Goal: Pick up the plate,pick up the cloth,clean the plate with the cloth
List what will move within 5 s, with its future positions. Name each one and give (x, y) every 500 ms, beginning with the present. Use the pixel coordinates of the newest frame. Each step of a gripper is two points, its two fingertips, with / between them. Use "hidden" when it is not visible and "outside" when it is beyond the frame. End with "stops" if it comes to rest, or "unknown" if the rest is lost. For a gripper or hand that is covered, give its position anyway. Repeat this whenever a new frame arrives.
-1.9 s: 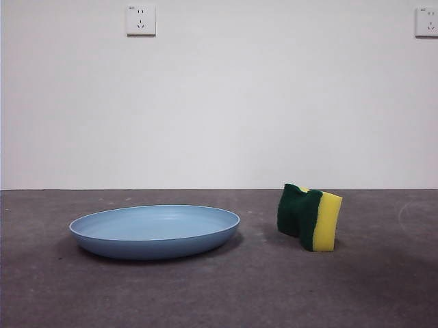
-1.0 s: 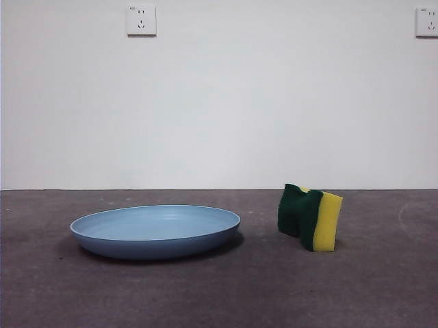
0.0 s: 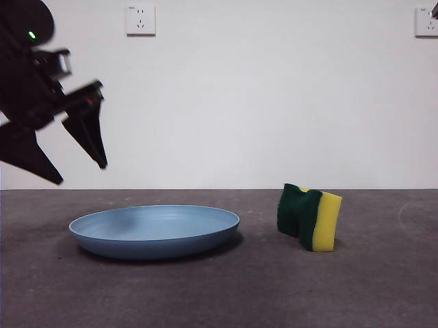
blue plate: (155, 232) (155, 232) (158, 232) (157, 210) (136, 128) (107, 59) (90, 48) (90, 47) (91, 45) (93, 55) (125, 97)
green and yellow sponge: (309, 217) (309, 217) (309, 217) (309, 217) (309, 217) (318, 218) (338, 220) (348, 225) (345, 227) (338, 206) (294, 135)
left gripper: (105, 167)/(61, 182) (107, 217)/(67, 227) (101, 226)/(86, 229) (100, 198)/(95, 198) (78, 110)/(73, 110) (43, 37)/(38, 38) (21, 22)/(15, 23) (22, 21)/(16, 23) (24, 20)/(18, 21) (28, 29)/(23, 30) (64, 74)/(59, 74)
right gripper: (431, 15)/(433, 18) (430, 19)/(432, 22) (423, 19)/(425, 21) (358, 46)/(361, 49) (300, 111)/(303, 114) (289, 175)/(292, 178) (302, 207)/(322, 208) (301, 199)/(347, 198) (311, 201)/(356, 197) (321, 208)/(352, 200) (292, 128)/(301, 130)

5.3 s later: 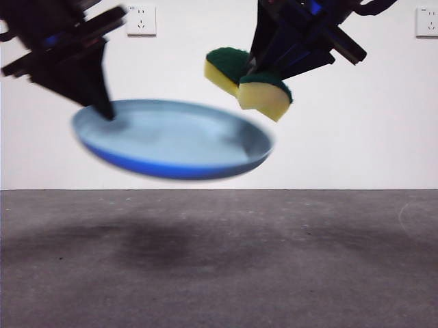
blue plate: (172, 139) (232, 137) (218, 143) (218, 144) (222, 137) (214, 147) (205, 138) (185, 175) (168, 227) stops
green and yellow sponge: (248, 83) (208, 111) (239, 149) (238, 135) (235, 138) (256, 139) (207, 110) (249, 78) (319, 49) (322, 85) (324, 176)
left gripper: (112, 118)/(107, 119) (163, 107)/(157, 107) (147, 114)/(141, 114) (146, 117)/(140, 117) (154, 109)/(149, 109) (142, 119)/(136, 119) (136, 115)/(130, 115) (124, 158)/(119, 158) (113, 218)/(101, 217) (127, 150)/(90, 152) (126, 56)/(76, 67)
right gripper: (248, 71)/(256, 77) (209, 102)/(218, 108) (241, 142)/(252, 143) (236, 131)/(246, 133) (230, 136)/(240, 139) (256, 137)/(266, 139) (206, 105)/(216, 108) (245, 72)/(254, 75) (315, 43)/(323, 45) (319, 79)/(327, 81) (320, 171)/(330, 172)

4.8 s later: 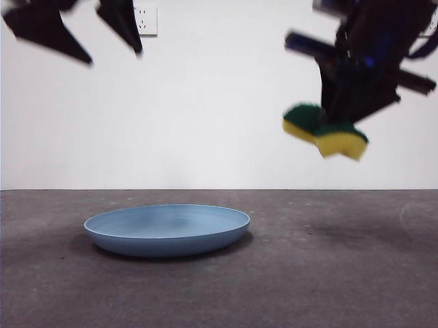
green and yellow sponge: (325, 132) (322, 228) (327, 229) (331, 229) stops
left gripper: (140, 53)/(91, 64) (111, 59)/(58, 72) (113, 60)/(60, 73) (104, 65)/(63, 75) (83, 72)/(73, 76) (62, 97)/(60, 101) (52, 118)/(50, 122) outside outside outside outside
right gripper: (323, 125)/(332, 127) (317, 227)/(328, 226) (303, 236)/(344, 225) (306, 204)/(348, 198) (328, 126)/(339, 128) (349, 106)/(352, 111) (358, 109)/(360, 113) stops

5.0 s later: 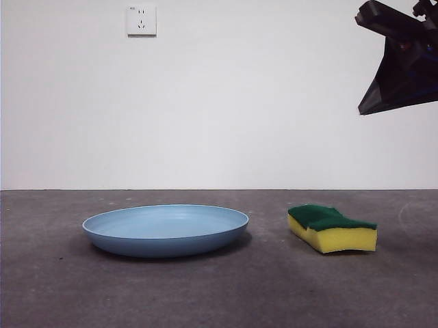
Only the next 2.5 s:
right gripper: (359, 109)/(361, 114) (380, 102)/(383, 107) outside outside outside outside

